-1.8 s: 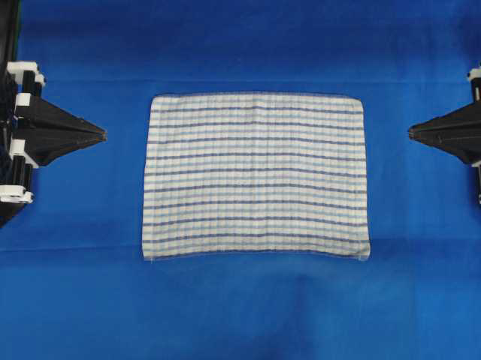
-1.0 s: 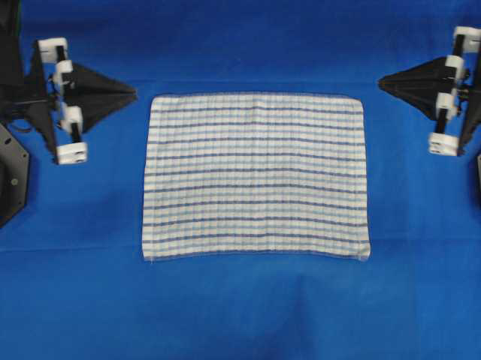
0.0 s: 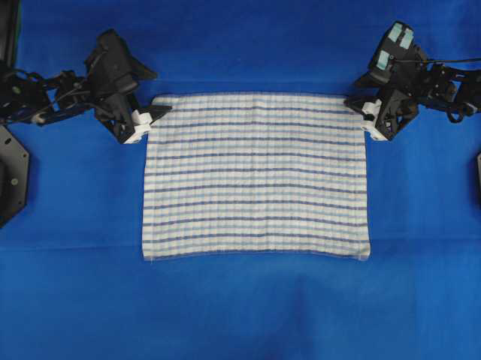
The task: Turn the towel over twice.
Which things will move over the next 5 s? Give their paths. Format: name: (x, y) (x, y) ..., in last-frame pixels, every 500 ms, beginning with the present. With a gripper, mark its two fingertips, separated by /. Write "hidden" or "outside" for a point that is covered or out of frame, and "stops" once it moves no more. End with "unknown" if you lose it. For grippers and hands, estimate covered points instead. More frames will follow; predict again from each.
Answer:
blue-striped white towel: (256, 174) (256, 173) (259, 154) (262, 98) (262, 61) (261, 72) (259, 83) (262, 134) (260, 153) (260, 160) (261, 166)
robot's left gripper: (158, 71)/(174, 110) (166, 95)/(167, 98) (168, 82)/(170, 85) (175, 15)/(176, 18) outside outside (146, 67)/(147, 72) (153, 156)/(153, 160) (159, 208)/(158, 212) (165, 213)/(162, 225) (170, 198)/(161, 243)
robot's right gripper: (344, 112)/(360, 79) (348, 101)/(354, 90) (351, 80)/(358, 69) (363, 17)/(371, 4) outside outside (383, 81)/(387, 63) (377, 180)/(376, 162) (369, 228)/(367, 212) (368, 234)/(367, 218) (365, 250)/(361, 203)

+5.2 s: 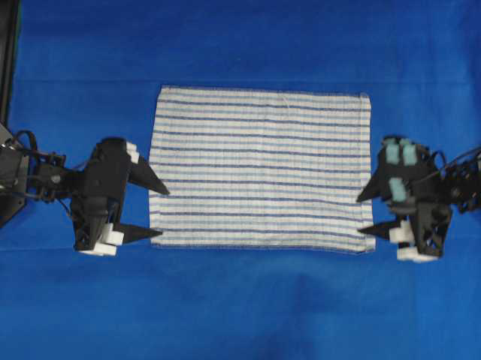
blue-striped white towel: (262, 169) (262, 169) (262, 169) (262, 169) (262, 169) (262, 169) (261, 158) (259, 114) (256, 44) (253, 26) (253, 68)
robot's left gripper: (173, 192)/(164, 238) (163, 167)/(154, 218) (165, 133)/(163, 183) (175, 88)/(184, 130) (169, 76)/(181, 112) (170, 93)/(174, 105) (171, 94)/(172, 98) (165, 42)/(167, 47) outside outside (151, 43)/(153, 48)
robot's right gripper: (363, 240)/(359, 192) (379, 196)/(376, 141) (364, 160)/(370, 108) (349, 121)/(365, 80) (351, 110)/(369, 74) (355, 109)/(365, 86) (356, 95)/(362, 83) (361, 30)/(369, 16) outside outside (377, 51)/(386, 32)

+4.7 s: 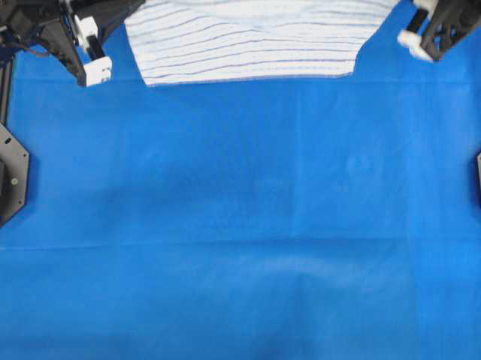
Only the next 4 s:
blue-striped white towel: (253, 31) (252, 96) (251, 141) (251, 154) (250, 158) (251, 163) (253, 168) stops
robot's left gripper: outside (154, 84)/(155, 90) (162, 180)/(161, 185) (168, 215)/(167, 220) (170, 205)/(161, 239) (169, 210)/(156, 254) (156, 176)/(146, 224) (102, 139)/(95, 189) (87, 142)/(81, 189)
robot's right gripper: outside (369, 101)/(375, 83) (359, 189)/(363, 172) (352, 225)/(354, 209) (350, 241)/(354, 203) (352, 233)/(357, 185) (371, 189)/(378, 135) (423, 160)/(430, 106) (428, 161)/(436, 116)

